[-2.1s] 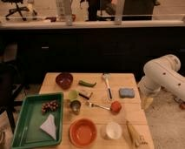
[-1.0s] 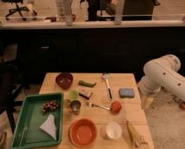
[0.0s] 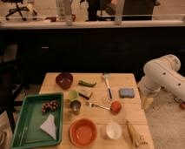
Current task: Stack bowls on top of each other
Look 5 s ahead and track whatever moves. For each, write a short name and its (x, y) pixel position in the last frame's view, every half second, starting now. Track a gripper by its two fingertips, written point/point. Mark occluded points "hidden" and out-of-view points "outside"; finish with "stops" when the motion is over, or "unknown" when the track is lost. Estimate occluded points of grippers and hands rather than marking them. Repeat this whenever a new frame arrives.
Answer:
robot's right gripper: (143, 108)/(138, 87) (143, 108)/(138, 87) (143, 108)/(138, 87) (143, 110)/(133, 89) (140, 113)/(121, 96) (139, 113)/(119, 98) (126, 108)/(106, 96) (113, 103)/(93, 94) (104, 99)/(83, 94) (95, 96)/(74, 93) (92, 94)/(72, 91)

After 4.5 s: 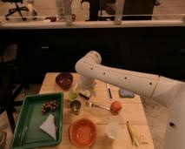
dark purple bowl: (64, 81) (64, 81) (64, 81) (64, 81) (64, 81) (64, 81) (64, 81) (64, 81) (65, 80) (66, 80) (66, 77)
robot's right gripper: (95, 96)/(74, 93) (92, 94)/(72, 91) (91, 92)/(71, 90) (88, 86)/(69, 85) (87, 84)/(68, 82) (83, 82)/(66, 81) (81, 81)/(64, 80) (81, 82)/(65, 81) (78, 83)/(70, 82) (75, 82)/(74, 82) (76, 79)/(75, 78)

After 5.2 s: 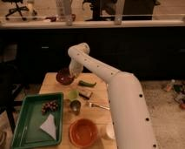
dark purple bowl: (65, 77) (62, 77) (61, 80) (63, 86) (66, 91) (68, 97) (69, 101) (69, 101) (69, 106) (68, 117) (72, 124)
robot's right gripper: (74, 78)/(73, 78) (72, 77)/(71, 77) (72, 81)/(71, 81) (75, 86)/(73, 86) (78, 93)/(77, 93) (80, 99)/(78, 99) (81, 104)/(79, 104) (81, 104)/(79, 104) (81, 107)/(80, 107) (79, 115)/(78, 116) (84, 122)/(83, 122)

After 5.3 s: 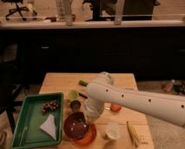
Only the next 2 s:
dark purple bowl: (77, 126) (79, 125) (81, 126) (82, 126) (82, 126)
robot's right gripper: (89, 123)/(88, 123) (91, 122)/(90, 123) (93, 123)/(92, 123) (95, 123)/(92, 124) (95, 123)/(92, 124)

